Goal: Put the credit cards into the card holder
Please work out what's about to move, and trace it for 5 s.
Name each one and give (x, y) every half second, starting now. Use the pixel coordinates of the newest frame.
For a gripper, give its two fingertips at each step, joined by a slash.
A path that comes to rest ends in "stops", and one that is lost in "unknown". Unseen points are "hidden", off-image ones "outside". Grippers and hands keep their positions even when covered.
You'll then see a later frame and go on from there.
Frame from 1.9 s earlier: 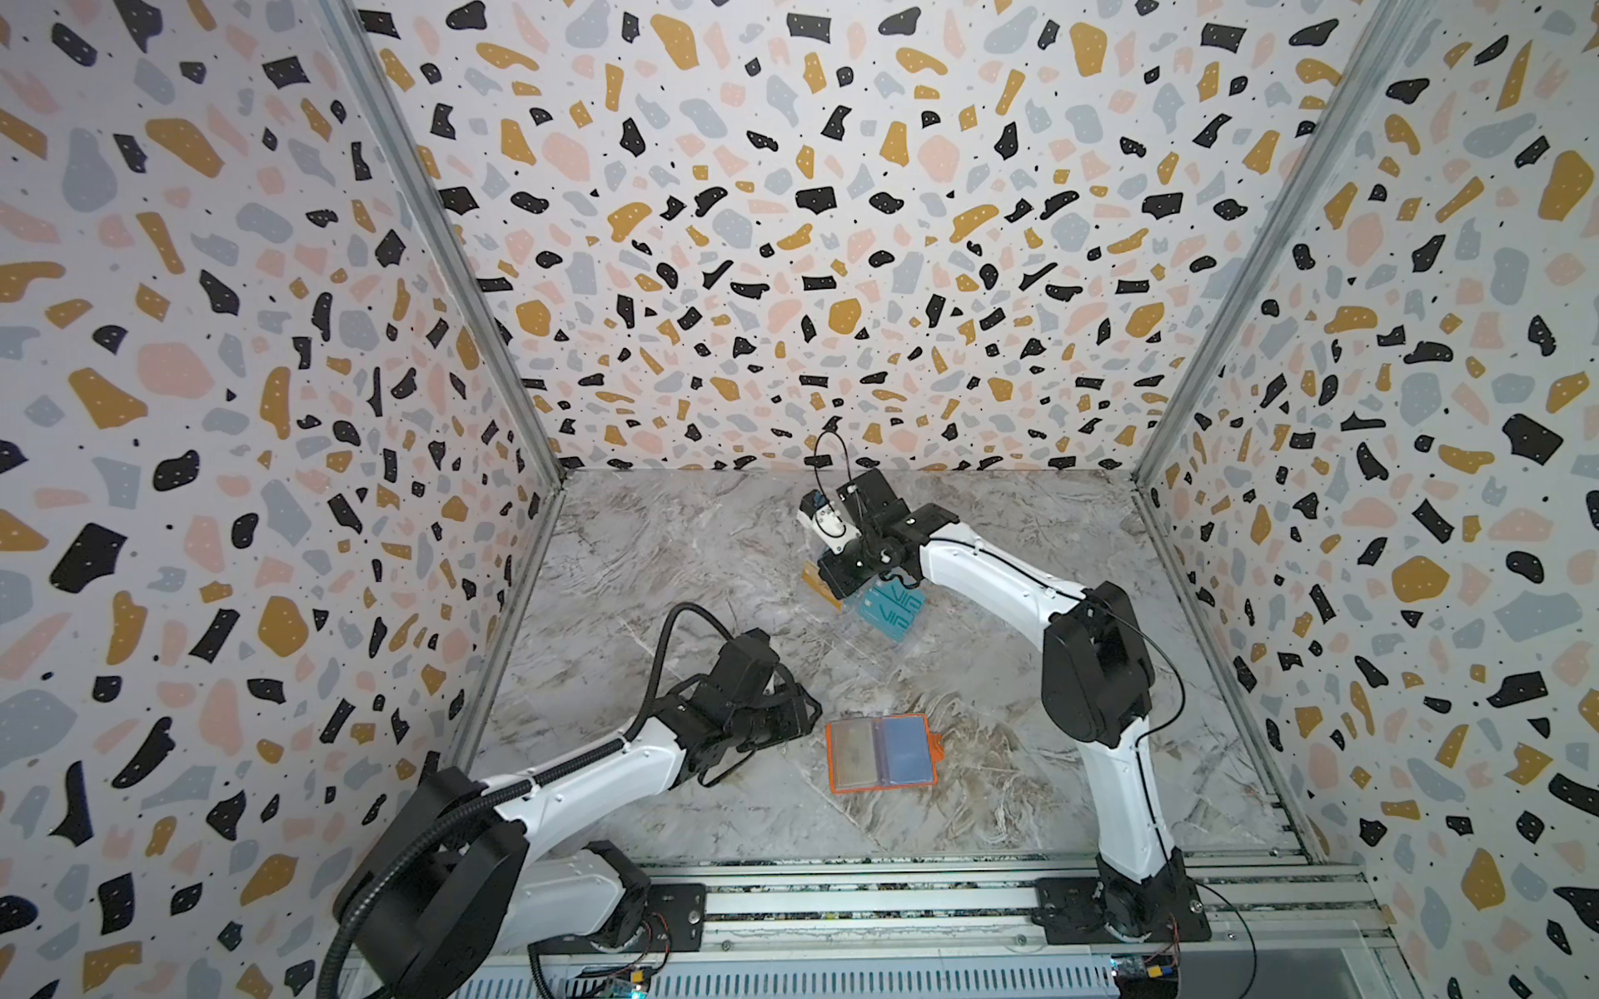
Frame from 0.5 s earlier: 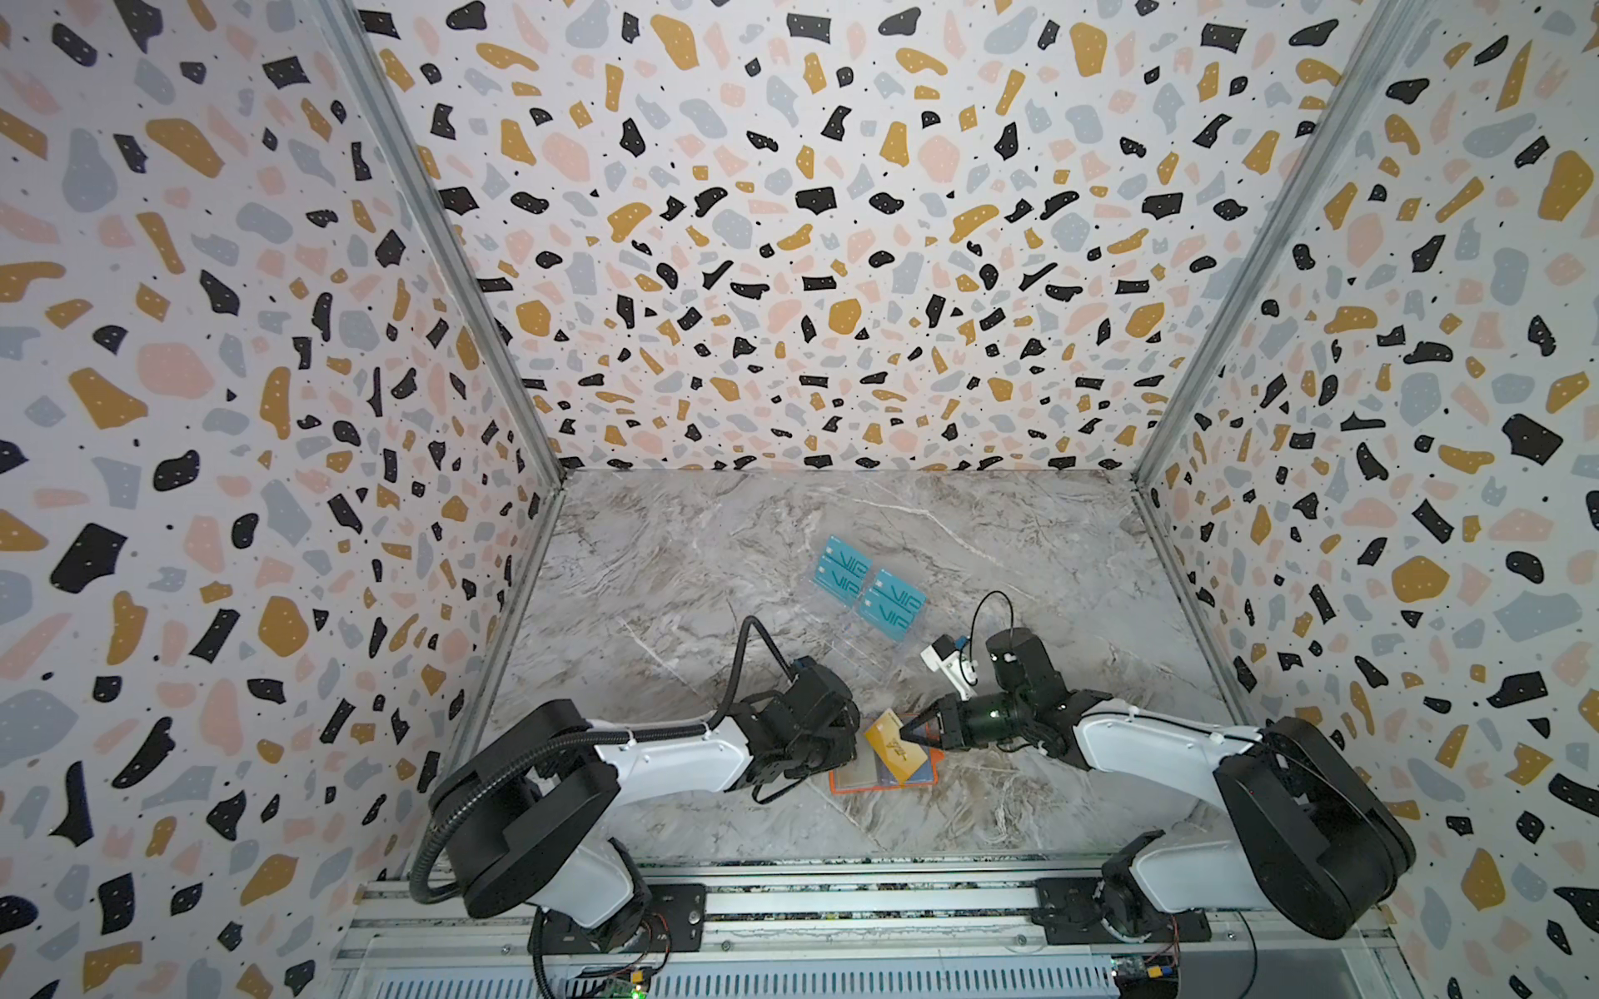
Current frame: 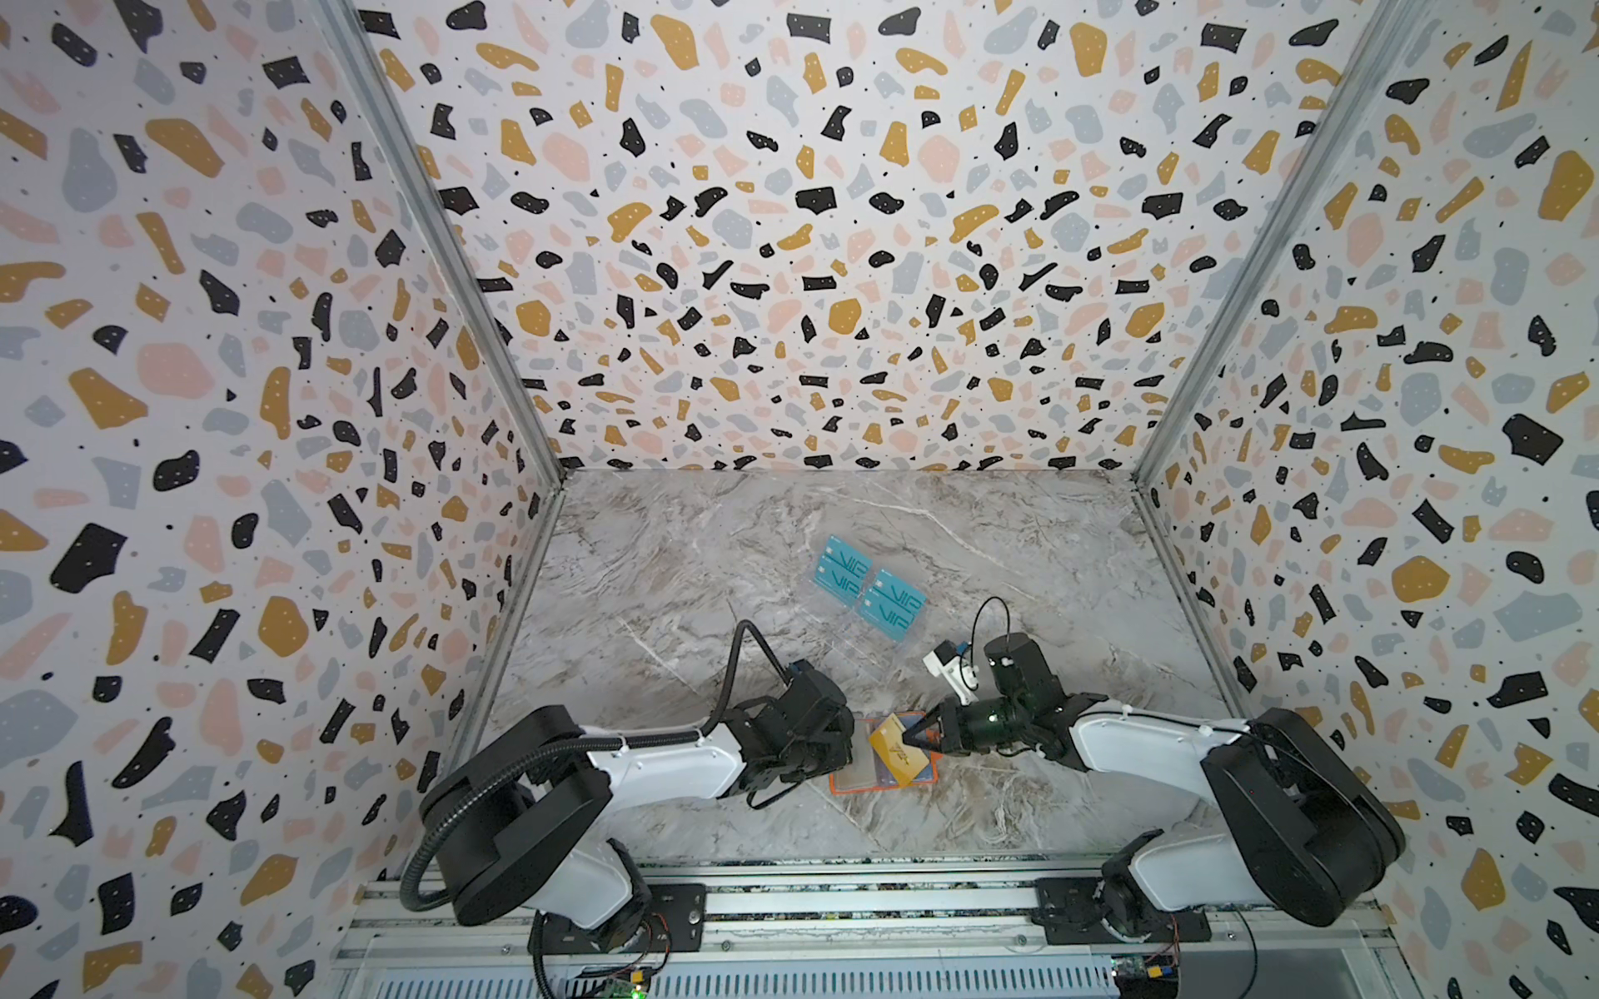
yellow credit card: (897, 749) (899, 752) (894, 752) (885, 752) (880, 751) (876, 750) (872, 749) (870, 751) (864, 750) (854, 752) (845, 753)
robot's right gripper: (905, 737)/(905, 737) (907, 738)/(907, 738) (903, 739)/(903, 739) (891, 736)/(891, 736) (891, 735)/(891, 735) (888, 734)/(888, 735) (882, 740)/(882, 740) (878, 739)/(891, 741) (867, 756)/(881, 757) (854, 759)/(869, 759) (844, 764)/(859, 762)

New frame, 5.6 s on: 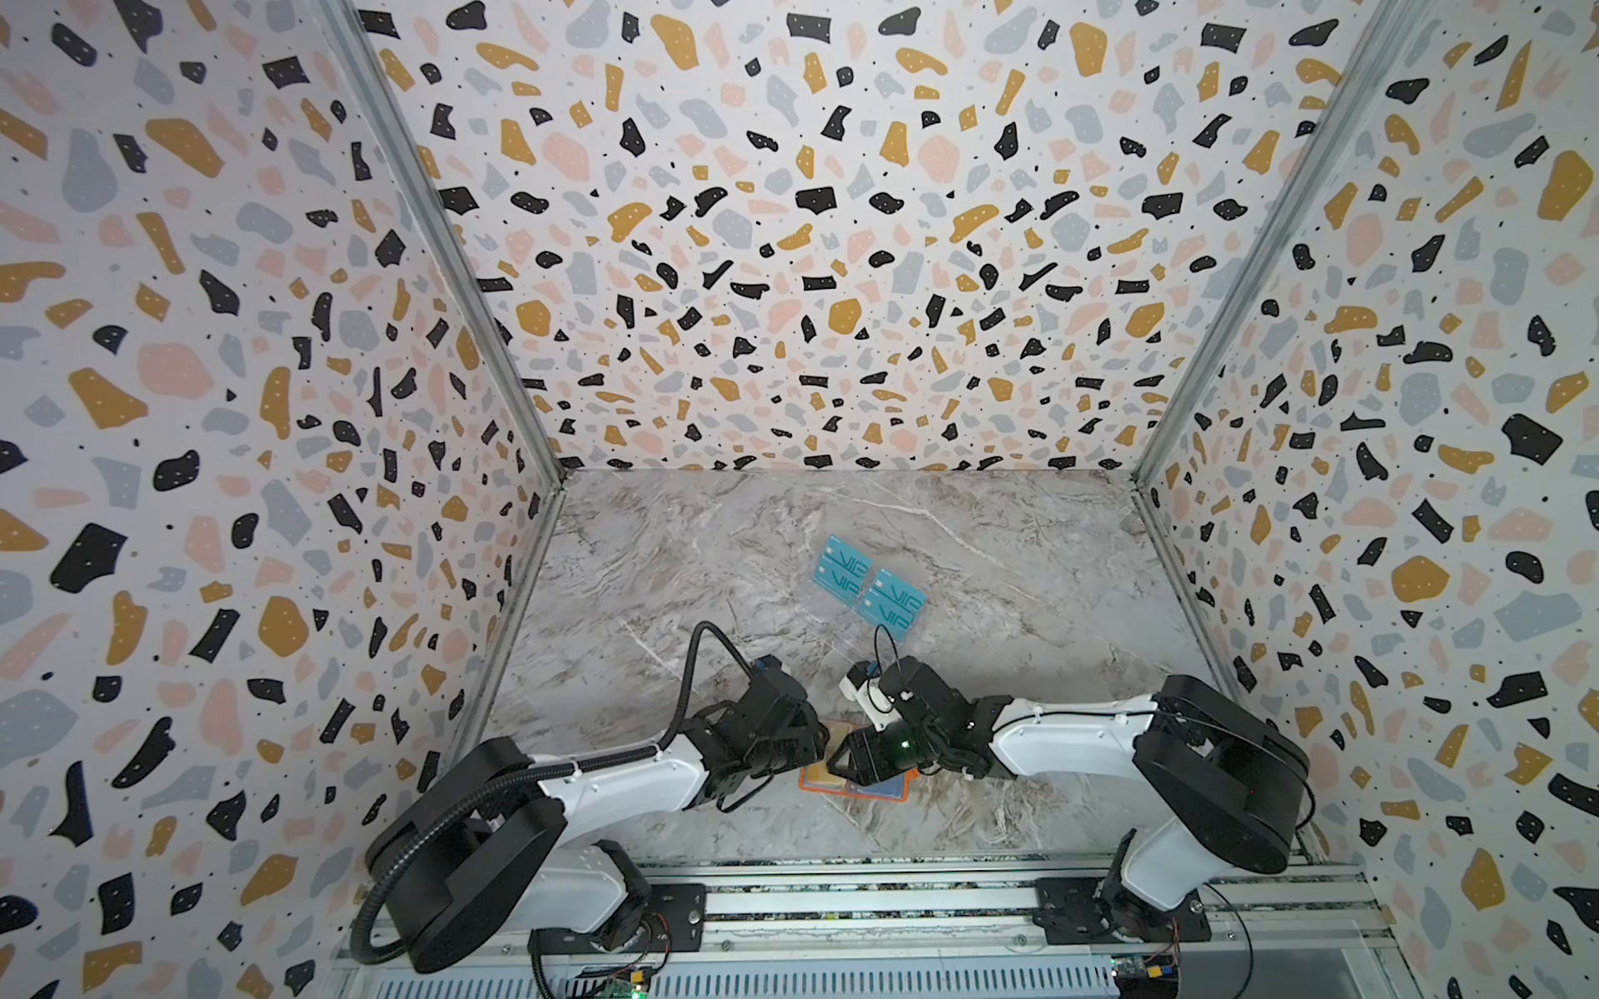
robot's left gripper: (805, 742)/(827, 735) (801, 734)/(823, 726) (795, 716)/(818, 711) (794, 743)/(815, 738) (809, 747)/(828, 742) (805, 741)/(824, 736) (843, 732)/(862, 730) (859, 746)/(878, 744) (868, 745)/(886, 743) (867, 757)/(885, 751) (875, 757)/(891, 751)
robot's right gripper: (828, 767)/(848, 760) (841, 757)/(869, 747) (854, 740)/(867, 736) (845, 761)/(856, 759) (839, 760)/(849, 758) (846, 748)/(856, 745) (881, 765)/(887, 764) stops

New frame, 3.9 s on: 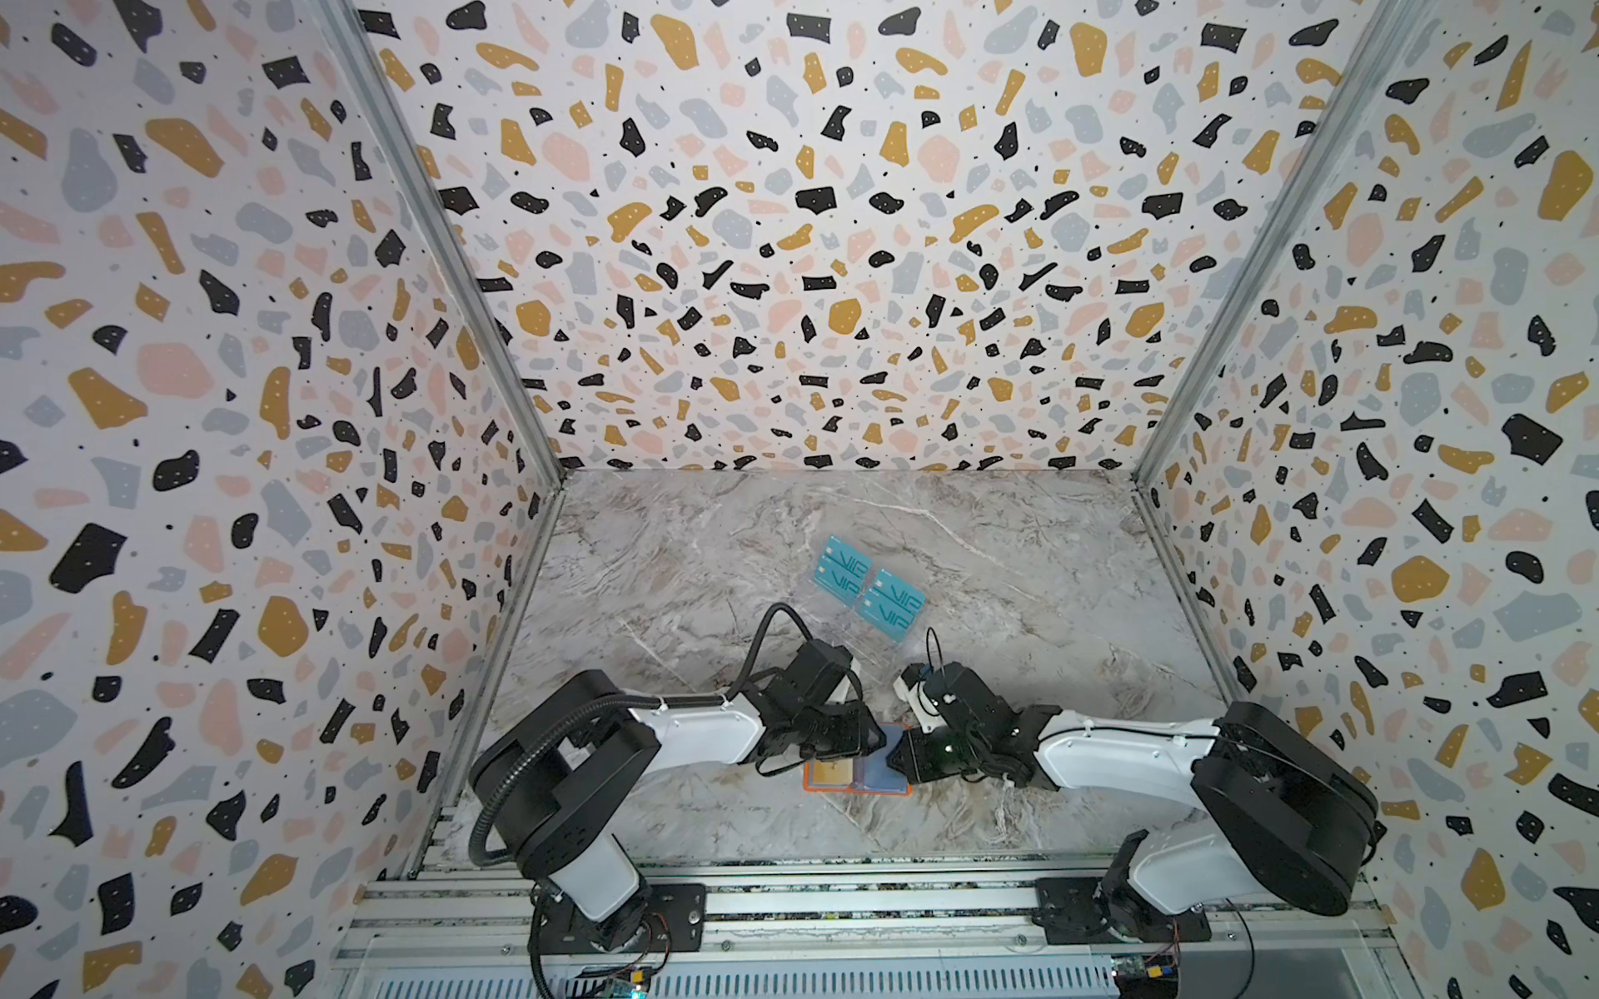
robot's left gripper: (867, 745)/(886, 743) (868, 754)/(886, 749) (874, 758)/(890, 751) (882, 749)/(887, 747) (877, 747)/(877, 747) (875, 747)/(875, 747) (862, 744)/(888, 732) (821, 710)/(847, 700) (810, 734)/(828, 728) (802, 721)/(820, 715) (815, 699)/(835, 696)
robot's right gripper: (888, 759)/(892, 758) (888, 758)/(892, 758) (888, 758)/(891, 758) (894, 747)/(897, 746) (906, 746)/(909, 746) (898, 751)/(900, 751) (881, 748)/(883, 748) (857, 748)/(859, 747) (842, 755)/(844, 754) (836, 653)/(841, 652) (860, 598)/(868, 595)

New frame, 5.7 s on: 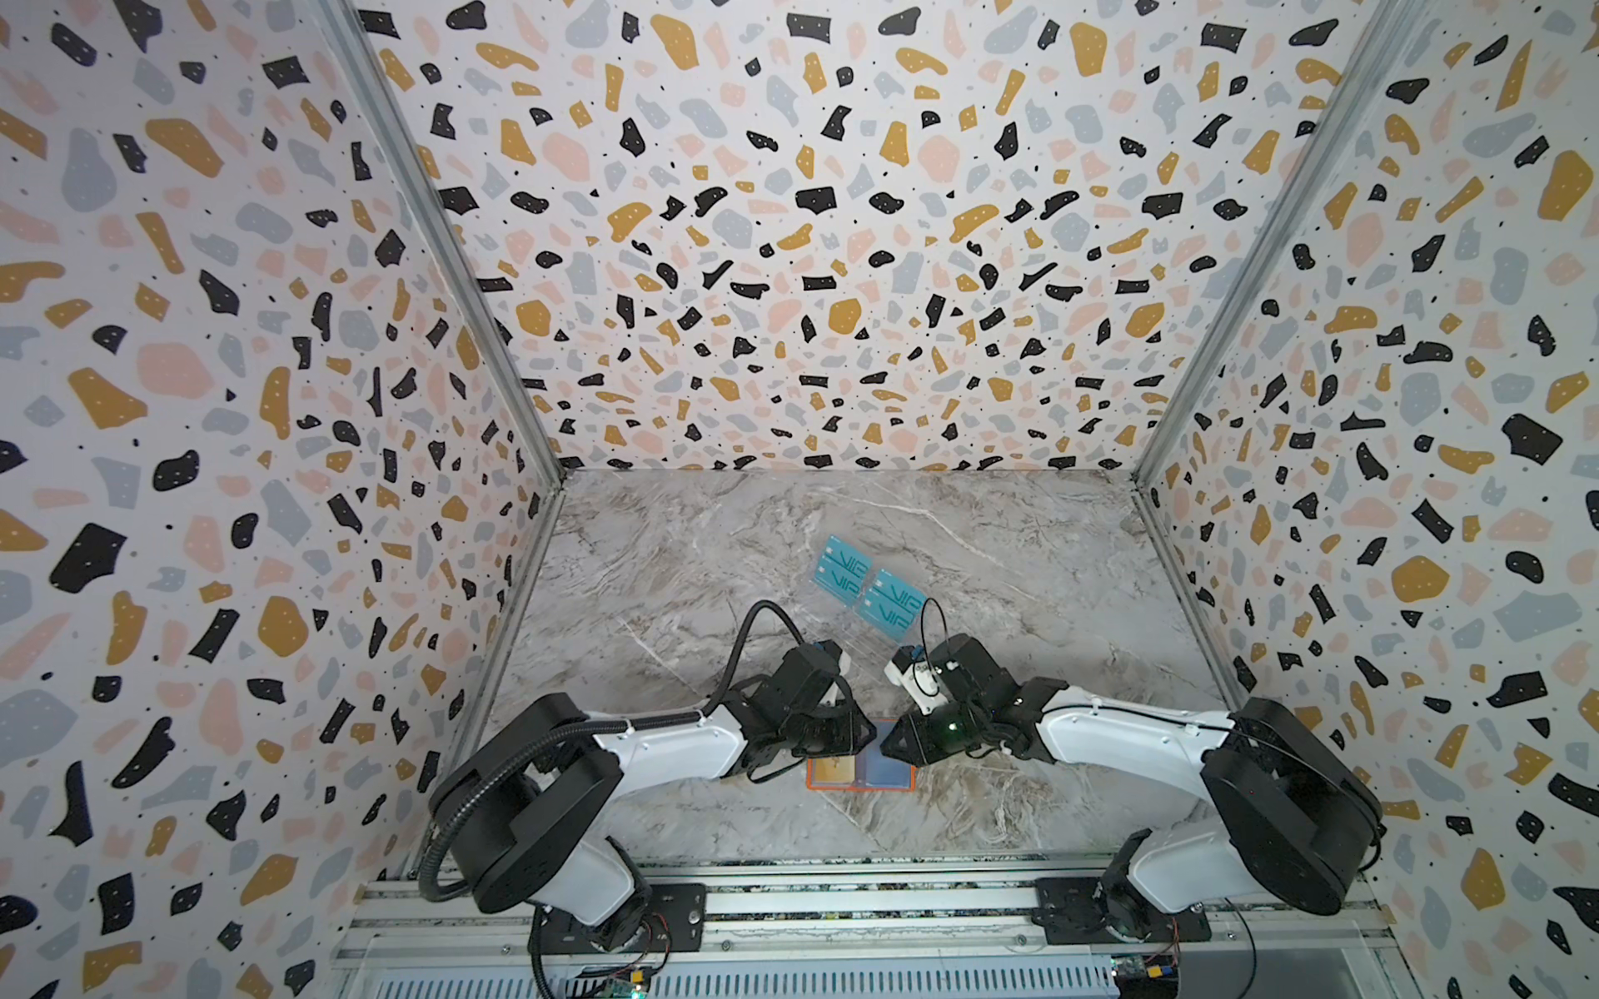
robot's left gripper: (861, 735)/(875, 733) (864, 740)/(881, 737) (870, 746)/(887, 741) (875, 757)/(889, 749) (879, 746)/(879, 745) (875, 745)/(875, 745) (874, 745)/(874, 745) (863, 741)/(888, 726) (815, 719)/(844, 708) (819, 736)/(826, 733) (823, 746)/(829, 744)
robot's right gripper: (882, 748)/(888, 746) (891, 746)/(896, 745) (889, 746)/(895, 744) (888, 744)/(893, 743) (896, 732)/(900, 732) (902, 737)/(906, 737) (891, 748)/(895, 747) (878, 746)/(882, 745) (855, 750)/(858, 749) (843, 755)/(846, 754) (838, 747)/(841, 746)

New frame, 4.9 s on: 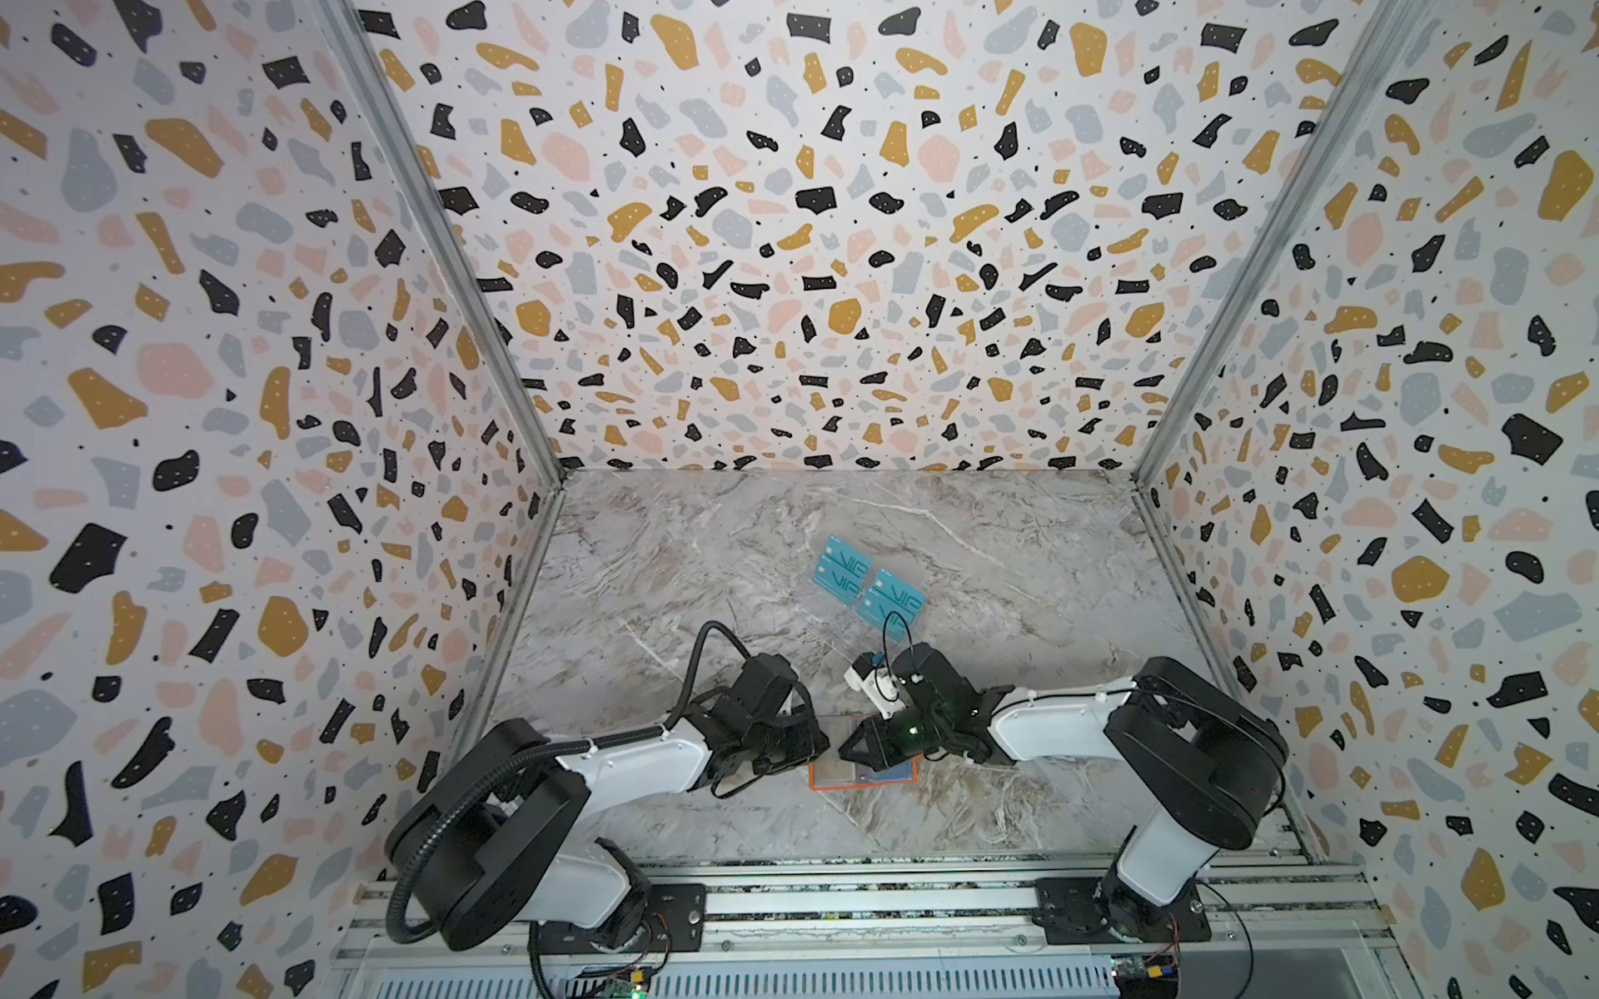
teal credit card: (884, 614) (884, 614) (884, 614) (884, 614) (884, 614) (888, 606) (892, 594) (881, 658) (869, 722) (872, 741) (878, 750)
robot's right gripper: (840, 753)/(843, 752) (843, 638)/(848, 636) (876, 594)/(887, 589) (874, 603)/(883, 597) (871, 601)/(875, 599) (875, 604)/(876, 603) (875, 574)/(875, 574) (874, 637)/(875, 637) (862, 715)/(862, 715) (874, 737)/(874, 737) (880, 739)/(881, 740)

